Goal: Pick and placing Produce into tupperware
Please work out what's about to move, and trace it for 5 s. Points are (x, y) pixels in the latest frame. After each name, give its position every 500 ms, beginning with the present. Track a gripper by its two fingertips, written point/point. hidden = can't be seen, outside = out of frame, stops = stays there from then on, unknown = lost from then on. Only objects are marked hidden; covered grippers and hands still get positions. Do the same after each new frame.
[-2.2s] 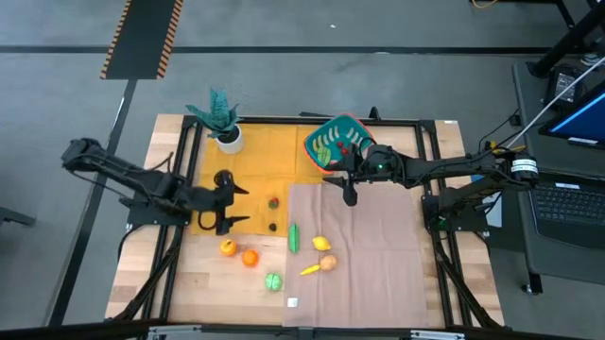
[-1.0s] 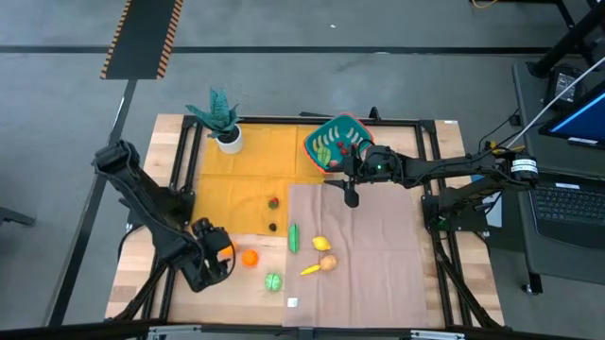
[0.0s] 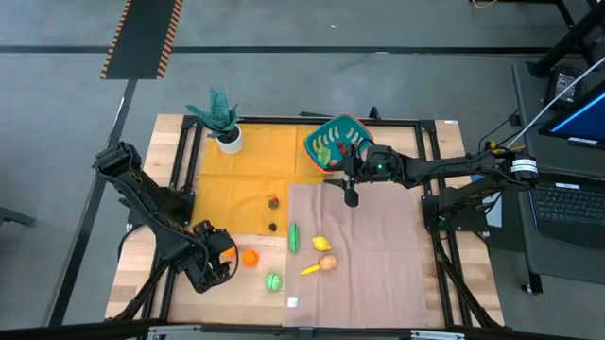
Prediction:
yellow-orange peach: (228, 247) (228, 247) (230, 247) (230, 247) (231, 246) (232, 246) (233, 245) (235, 243) (240, 236) (251, 221) (275, 210)
robot's left gripper: (223, 240)/(231, 261) (223, 239)/(231, 260) (222, 236)/(231, 255) (223, 234)/(234, 253) (224, 240)/(231, 252) (225, 237)/(234, 253) (226, 239)/(233, 251) (228, 238)/(235, 250) (241, 218)/(248, 232) (255, 211)/(260, 227) (281, 202)/(282, 218)
robot's right gripper: (324, 181)/(324, 171) (324, 181)/(324, 171) (324, 181)/(324, 171) (324, 181)/(324, 171) (324, 181)/(324, 171) (324, 181)/(324, 171) (324, 181)/(324, 171) (324, 181)/(324, 171) (324, 181)/(325, 172) (325, 183)/(325, 172) (325, 204)/(323, 193)

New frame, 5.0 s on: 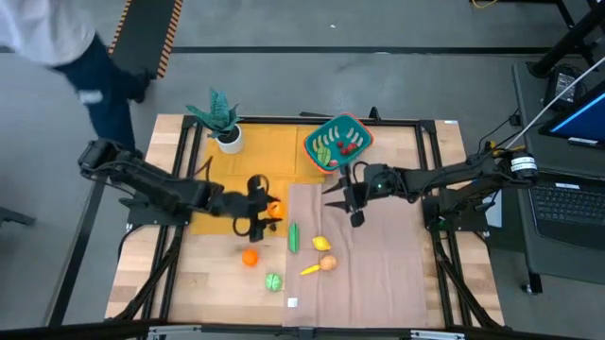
yellow-orange peach: (275, 210) (284, 197) (295, 195) (306, 192) (310, 191) (309, 192) (308, 192) (308, 193) (308, 188) (312, 184) (317, 180)
robot's left gripper: (281, 202)/(282, 218) (290, 191)/(289, 206) (305, 189)/(301, 203) (316, 186)/(311, 199) (317, 187)/(311, 200) (315, 187)/(310, 200) (314, 187)/(308, 200) (314, 187)/(308, 200) (314, 182)/(309, 197) (308, 175)/(304, 191) (300, 172)/(296, 189)
robot's right gripper: (325, 204)/(323, 193) (322, 200)/(320, 180) (322, 202)/(320, 182) (323, 208)/(320, 189) (320, 206)/(316, 188) (308, 199)/(302, 183) (307, 197)/(302, 183) (306, 197)/(303, 186) (307, 194)/(304, 184) (307, 193)/(306, 182) (313, 184)/(313, 171)

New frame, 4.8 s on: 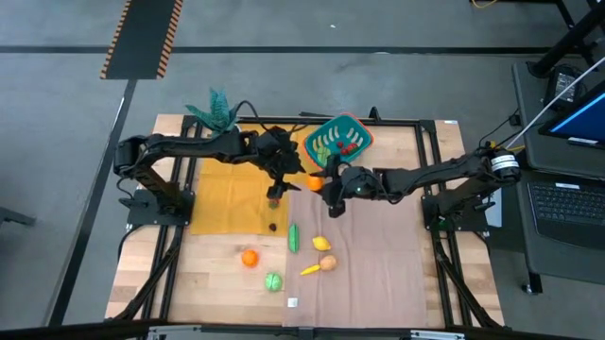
yellow-orange peach: (315, 182) (321, 177) (327, 172) (338, 161) (350, 148) (348, 141) (342, 136) (337, 131) (335, 136) (334, 142) (333, 143)
robot's left gripper: (304, 173)/(300, 189) (290, 166)/(288, 183) (273, 158)/(274, 175) (271, 158)/(273, 175) (268, 154)/(272, 170) (268, 154)/(272, 170) (263, 158)/(267, 174) stops
robot's right gripper: (311, 189)/(310, 176) (314, 180)/(315, 168) (321, 176)/(323, 163) (335, 168)/(339, 157) (344, 149)/(352, 140) (340, 140)/(347, 131) (334, 141)/(341, 133) (333, 140)/(339, 132) (330, 143)/(337, 135) (330, 149)/(336, 141) (331, 151)/(337, 143)

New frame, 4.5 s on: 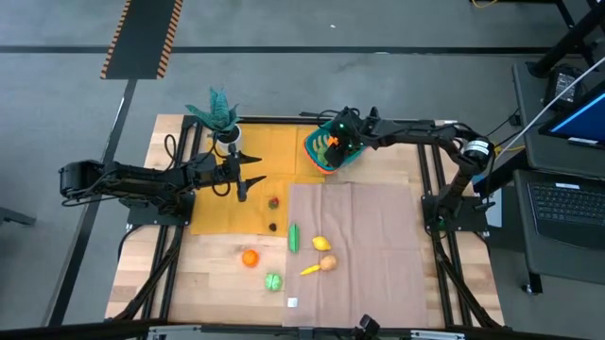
robot's left gripper: (263, 160)/(266, 176) (263, 160)/(266, 176) (263, 160)/(267, 176) (263, 160)/(267, 176) (263, 160)/(267, 176) (262, 159)/(266, 175) (262, 158)/(266, 174) (262, 158)/(266, 174) (256, 166)/(258, 183) (254, 175)/(256, 192) (253, 191)/(254, 209)
robot's right gripper: (330, 149)/(336, 141) (331, 151)/(337, 143) (328, 152)/(334, 145) (324, 154)/(332, 143) (323, 147)/(330, 135) (333, 156)/(338, 141) (339, 166)/(344, 151) (335, 165)/(340, 149) (347, 181)/(349, 164) (349, 203)/(348, 186) (342, 235)/(339, 217)

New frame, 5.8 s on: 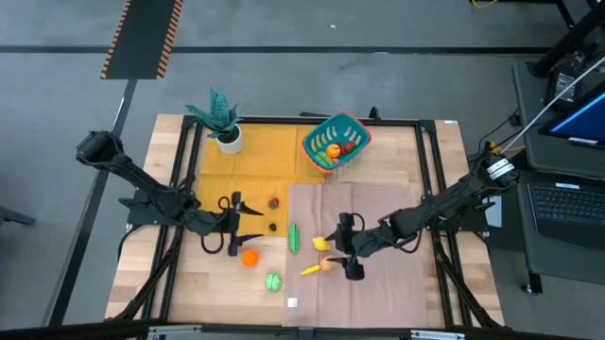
tan onion: (328, 263) (328, 263) (328, 263) (328, 263) (328, 263) (328, 263) (327, 264) (325, 264) (324, 263) (324, 261) (326, 251)
robot's right gripper: (328, 260)/(326, 241) (328, 259)/(326, 240) (327, 272)/(323, 254) (329, 273)/(326, 255) (330, 273)/(326, 256) (329, 270)/(326, 255) (327, 271)/(325, 257) (326, 270)/(324, 258) (327, 270)/(325, 257) (326, 268)/(326, 256) (326, 254)/(327, 242)

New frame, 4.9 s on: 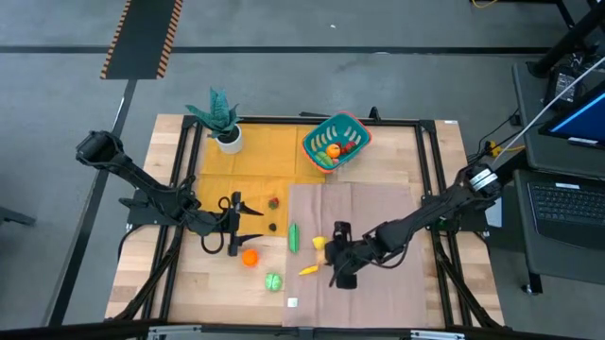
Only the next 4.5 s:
tan onion: (324, 257) (331, 233) (334, 210) (335, 193) (335, 167) (334, 149) (332, 142) (326, 139) (323, 143) (321, 145)
robot's right gripper: (325, 263)/(325, 251) (328, 240)/(331, 229) (329, 217)/(334, 207) (330, 198)/(337, 190) (330, 174)/(338, 167) (329, 153)/(336, 148) (329, 148)/(335, 143) (329, 148)/(334, 144) (327, 149)/(330, 146) (332, 172)/(335, 168)

